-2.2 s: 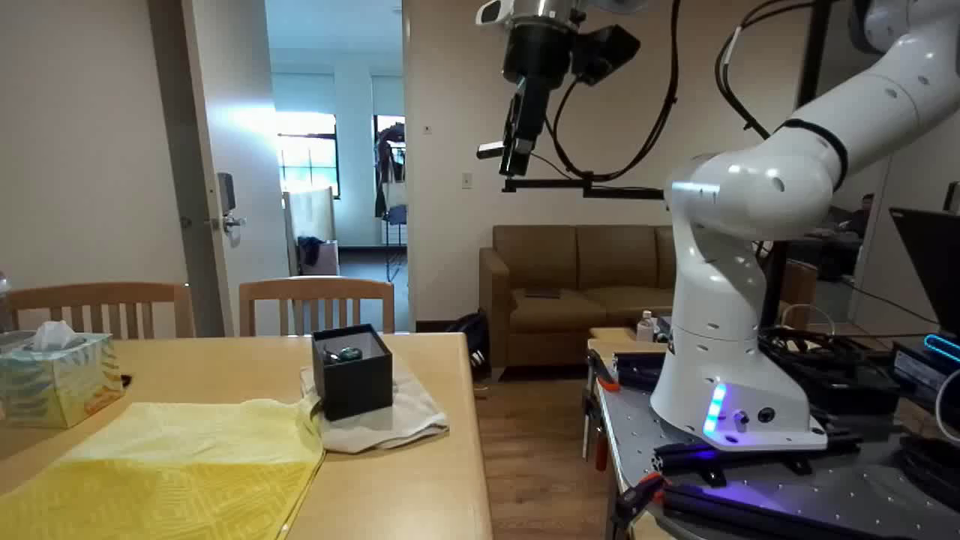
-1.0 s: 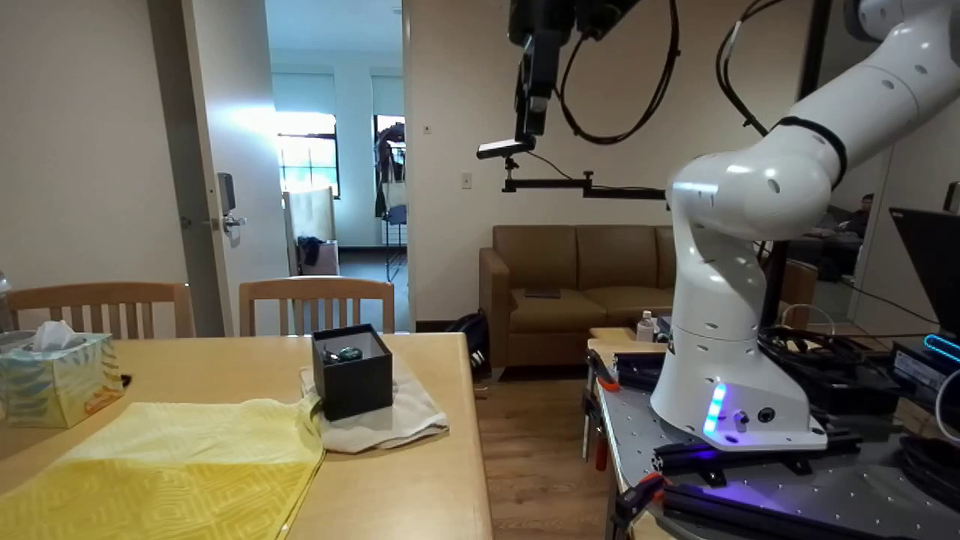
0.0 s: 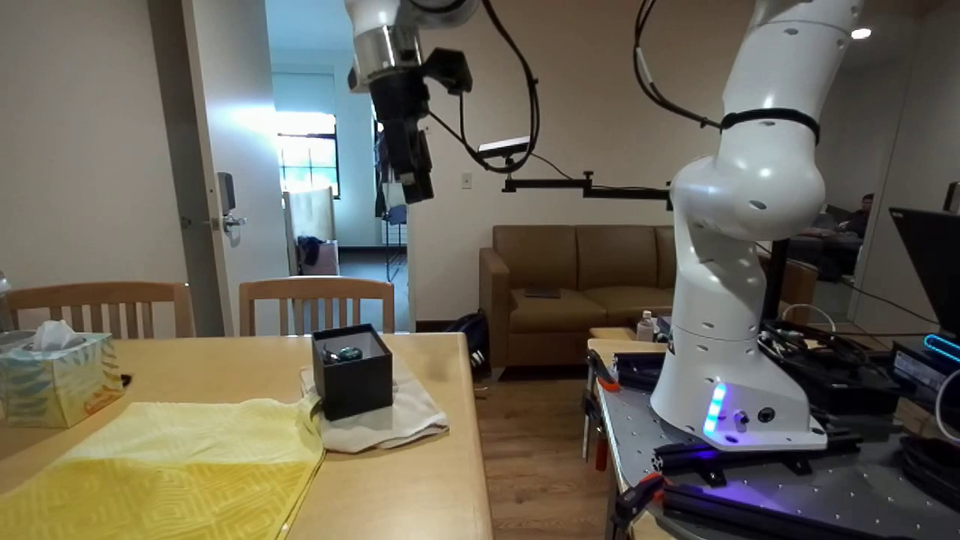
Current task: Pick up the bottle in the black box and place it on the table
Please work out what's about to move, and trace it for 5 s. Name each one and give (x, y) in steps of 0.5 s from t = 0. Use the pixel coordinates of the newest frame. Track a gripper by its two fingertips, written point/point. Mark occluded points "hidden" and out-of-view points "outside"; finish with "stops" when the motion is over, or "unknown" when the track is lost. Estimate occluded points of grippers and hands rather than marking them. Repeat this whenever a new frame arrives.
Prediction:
gripper: (428, 198)/(416, 203) (423, 251)/(409, 262) (384, 245)/(366, 255) (365, 283)/(340, 295) (366, 304)/(340, 318) (362, 329)/(333, 343) (361, 323)/(332, 339) (371, 329)/(342, 350) (368, 332)/(338, 353) (374, 338)/(344, 356) (370, 351)/(342, 367)

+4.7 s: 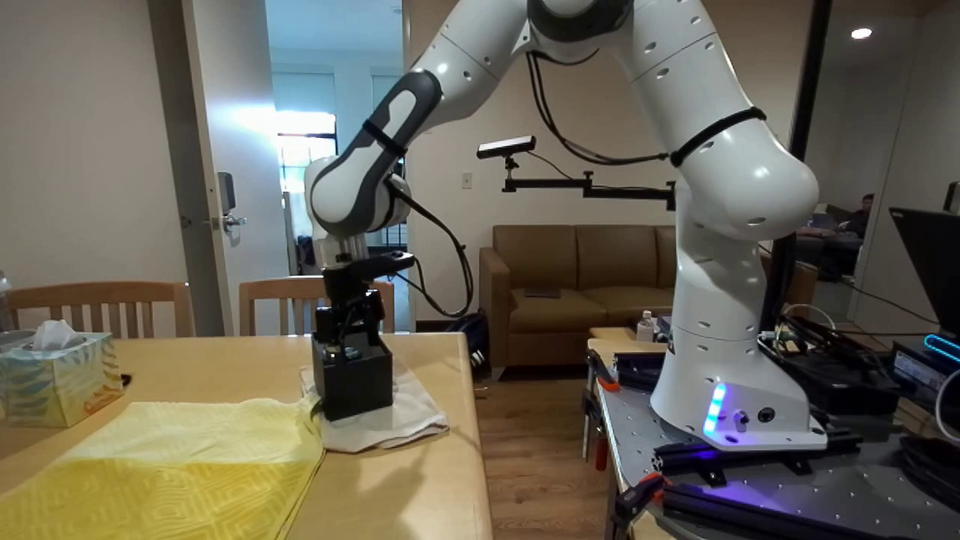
gripper: (374, 347)/(343, 364) (364, 353)/(343, 365) (368, 346)/(340, 361) (372, 341)/(339, 357) (372, 343)/(335, 354) (368, 351)/(331, 362) (357, 359)/(323, 370) (341, 371)/(325, 376) (325, 376)/(325, 376) (321, 369)/(321, 369) (312, 325)/(312, 325)

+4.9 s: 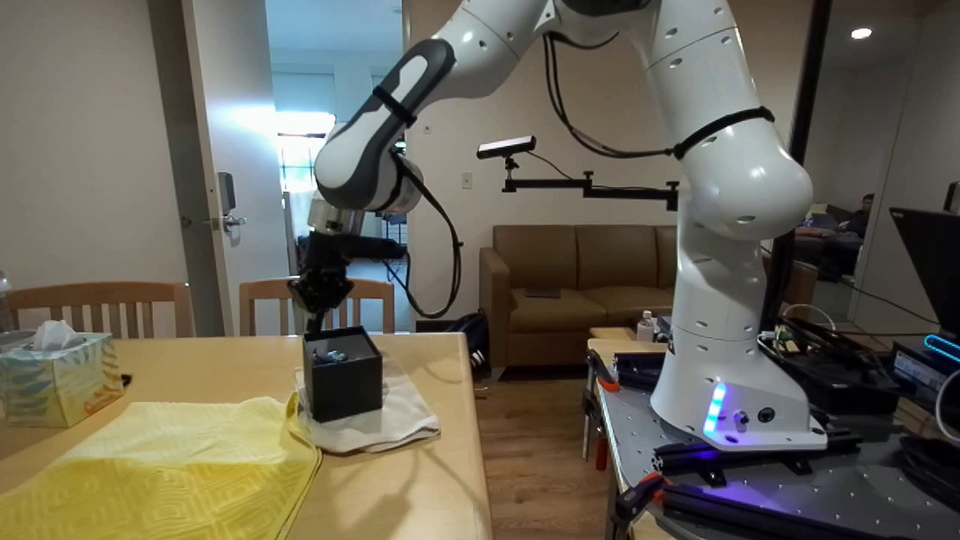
gripper: (314, 333)/(313, 333) (330, 308)/(318, 309) (376, 318)/(346, 324) (389, 331)/(352, 341) (391, 343)/(353, 355) (379, 339)/(339, 349) (366, 354)/(318, 357) (359, 349)/(310, 349) (362, 344)/(314, 345) (371, 344)/(323, 349) (376, 346)/(327, 353)

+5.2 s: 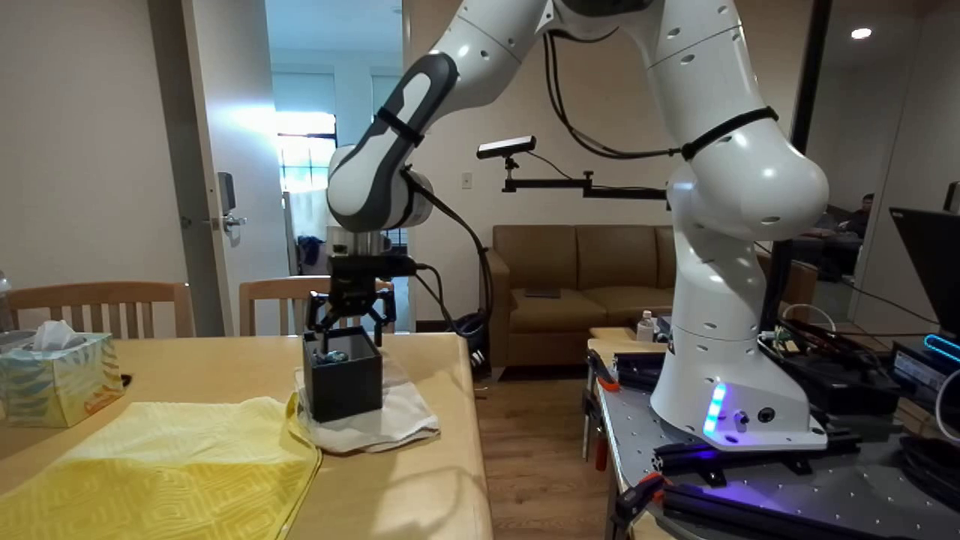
gripper: (376, 346)/(328, 353) (377, 348)/(328, 355) (374, 352)/(326, 360) (365, 350)/(316, 356) (363, 353)/(315, 359) (364, 352)/(316, 357) (367, 350)/(319, 354) (366, 355)/(318, 360) (365, 362)/(325, 366) (355, 361)/(332, 364) (347, 346)/(324, 348)

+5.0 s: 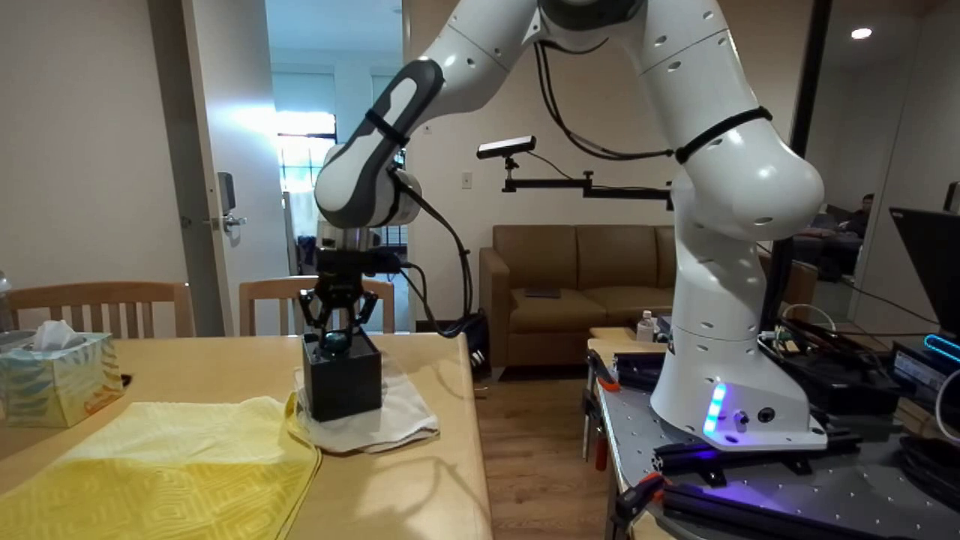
green bottle with white label: (338, 363) (330, 332) (334, 307) (334, 325) (355, 366) (406, 436) (413, 469) stops
gripper: (347, 346)/(324, 348) (343, 315)/(320, 316) (350, 282)/(326, 282) (351, 303)/(324, 300) (376, 346)/(349, 339) (425, 413)/(397, 409) (430, 443)/(400, 440) (427, 436)/(369, 428) (418, 417)/(350, 407) (449, 388)/(374, 390) (491, 358)/(437, 373)

